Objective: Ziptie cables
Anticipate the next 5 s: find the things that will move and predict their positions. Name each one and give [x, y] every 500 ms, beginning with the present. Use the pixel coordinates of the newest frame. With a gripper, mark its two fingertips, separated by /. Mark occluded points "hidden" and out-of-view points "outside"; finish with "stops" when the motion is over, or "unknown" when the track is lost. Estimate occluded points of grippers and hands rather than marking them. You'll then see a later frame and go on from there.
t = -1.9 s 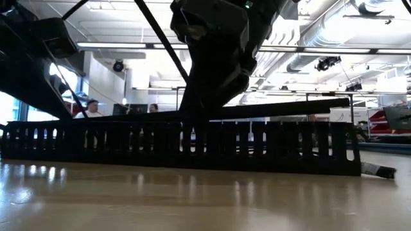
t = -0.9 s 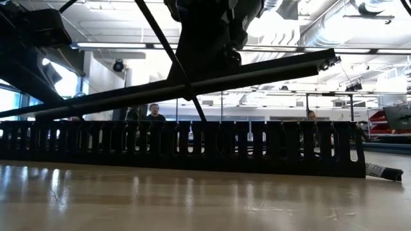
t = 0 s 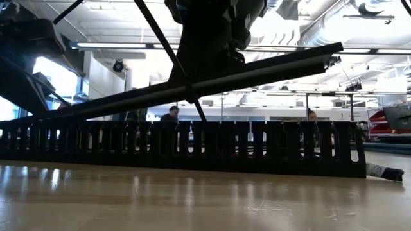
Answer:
black slotted cable duct: [184, 146] [191, 147] [192, 147] [193, 147] [193, 147] [190, 146] [187, 145] [186, 146] [189, 146] [195, 146] [200, 146]
long black duct cover: [177, 90] [189, 146] [192, 147] [194, 147] [196, 148] [196, 148] [196, 149] [196, 147] [196, 145] [198, 132] [202, 119]
labelled multicoloured cable bundle: [200, 153] [205, 156] [206, 156] [207, 156] [207, 157] [205, 155] [203, 153] [202, 155] [205, 155] [208, 155] [211, 155]
black zip tie: [59, 99] [55, 99] [53, 98] [51, 97] [49, 96] [57, 96] [65, 96] [72, 98] [65, 96] [61, 96] [67, 96]
black zip tie: [177, 64] [191, 65] [186, 65] [181, 65] [177, 64] [185, 64] [194, 64] [192, 67] [202, 65] [212, 65] [219, 65]
robot's left gripper: [45, 118]/[45, 118] [43, 118]/[43, 118] [59, 84]/[59, 84] [66, 83]/[66, 83] [138, 119]/[138, 119] [134, 156]/[130, 155] [139, 166]/[139, 166] [154, 133]/[154, 133] [157, 122]/[157, 122] [164, 110]/[163, 110] [160, 84]/[159, 84]
robot's right gripper: [174, 87]/[187, 99] [173, 86]/[178, 90] [190, 87]/[190, 92] [262, 122]/[261, 113] [268, 129]/[270, 127] [253, 115]/[258, 117] [253, 110]/[260, 119] [247, 124]/[255, 129] [247, 136]/[250, 145] [246, 147]/[246, 147] [247, 131]/[246, 128]

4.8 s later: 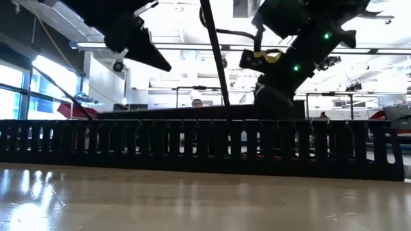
long black duct cover: [201, 116] [204, 125] [207, 135] [209, 139] [209, 120] [209, 101] [198, 63] [180, 66] [175, 76] [179, 76] [183, 76]
robot's left gripper: [171, 69]/[172, 70] [154, 101]/[154, 101] [148, 96]/[148, 96] [140, 96]/[139, 96] [139, 91]/[138, 91] [122, 54]/[122, 54] [89, 26]/[89, 26] [69, 57]/[69, 57] [61, 81]/[61, 80] [58, 82]/[58, 82] [58, 83]/[58, 83]
robot's right gripper: [244, 126]/[244, 124] [255, 153]/[253, 147] [229, 138]/[226, 133] [215, 154]/[211, 149] [215, 177]/[213, 173] [210, 136]/[213, 135] [169, 52]/[179, 66] [137, 69]/[153, 80] [143, 85]/[159, 95] [141, 82]/[158, 94] [140, 79]/[157, 89]

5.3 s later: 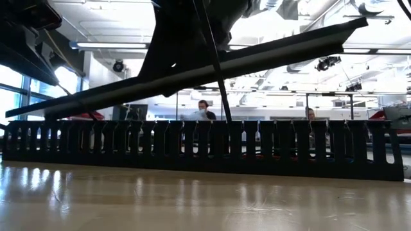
long black duct cover: [185, 76] [189, 87] [193, 89] [203, 102] [209, 113] [209, 117] [204, 121] [196, 122] [197, 123] [200, 124] [204, 126]
labelled multicoloured cable bundle: [213, 155] [213, 155] [214, 156] [215, 156] [216, 156] [216, 157] [213, 157] [209, 157] [209, 156] [206, 154] [204, 151]
black zip tie: [71, 95] [71, 95] [71, 94] [71, 102] [60, 126] [43, 157] [42, 175] [58, 176] [64, 175] [79, 175] [94, 174]
black zip tie: [216, 65] [217, 65] [221, 65] [226, 65] [207, 73] [172, 86] [193, 128] [265, 187] [265, 186] [266, 183] [266, 181]
robot's left gripper: [58, 83]/[58, 83] [48, 99]/[48, 99] [37, 114]/[37, 114] [34, 126]/[34, 126] [38, 127]/[38, 127] [82, 78]/[82, 78] [72, 146]/[72, 146] [75, 144]/[75, 144] [79, 143]/[79, 143] [85, 142]/[85, 142] [123, 140]/[123, 140]
robot's right gripper: [145, 84]/[163, 94] [146, 97]/[164, 107] [146, 98]/[164, 107] [147, 98]/[166, 108] [149, 131]/[169, 136] [148, 132]/[167, 137] [159, 139]/[175, 141] [166, 73]/[183, 74] [310, 79]/[309, 78] [329, 144]/[329, 144] [301, 121]/[301, 121]

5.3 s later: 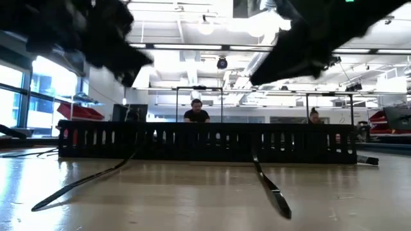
black slotted cable duct: [207, 143] [197, 143] [200, 143] [203, 142] [204, 142] [199, 142] [194, 142] [191, 142] [190, 142] [186, 142] [184, 141]
long black duct cover: [205, 126] [194, 127] [198, 127] [201, 127] [201, 127] [198, 127] [193, 127] [190, 128] [190, 128] [186, 128] [183, 128]
labelled multicoloured cable bundle: [203, 150] [193, 150] [195, 150] [197, 150] [198, 150] [194, 150] [188, 150] [184, 149] [183, 149] [179, 148] [175, 148]
black zip tie: [103, 173] [80, 174] [85, 171] [87, 170] [82, 170] [78, 170] [76, 169] [80, 169] [89, 167] [100, 166] [114, 164]
black zip tie: [266, 179] [250, 177] [246, 174] [244, 173] [238, 173] [233, 173] [227, 173] [228, 171] [234, 169] [239, 168] [244, 167]
robot's left gripper: [152, 72]/[152, 72] [143, 145]/[143, 145] [114, 114]/[114, 114] [94, 136]/[94, 136] [68, 117]/[68, 117] [83, 145]/[83, 145] [75, 138]/[75, 138] [74, 151]/[74, 151] [67, 151]/[67, 151] [63, 151]/[63, 151] [82, 115]/[82, 115]
robot's right gripper: [252, 86]/[252, 86] [208, 150]/[208, 150] [247, 103]/[247, 103] [271, 128]/[271, 128] [349, 120]/[349, 120] [344, 160]/[344, 160] [349, 142]/[349, 142] [319, 144]/[319, 144] [318, 128]/[318, 128] [311, 119]/[311, 119] [286, 117]/[286, 117]

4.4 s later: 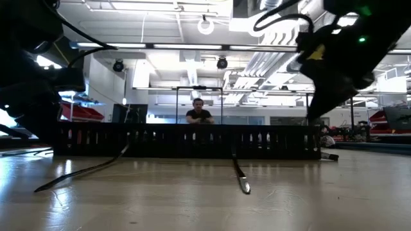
black zip tie: [98, 167] [111, 164] [125, 162] [130, 161] stops
black zip tie: [238, 168] [243, 167] [248, 165] stops
robot's left gripper: [67, 151]/[67, 151] [74, 126]/[74, 126] [101, 97]/[101, 97] [115, 87]/[115, 87] [125, 35]/[125, 35] [118, 58]/[118, 58] [106, 42]/[106, 42] [105, 49]/[105, 49] stops
robot's right gripper: [306, 120]/[306, 120] [298, 115]/[298, 115] [250, 127]/[250, 127] [247, 97]/[247, 97] [302, 46]/[302, 46] [321, 59]/[321, 59] [321, 61]/[321, 61] [316, 64]/[316, 64] [317, 70]/[317, 70] [328, 56]/[328, 56] [329, 51]/[329, 51]

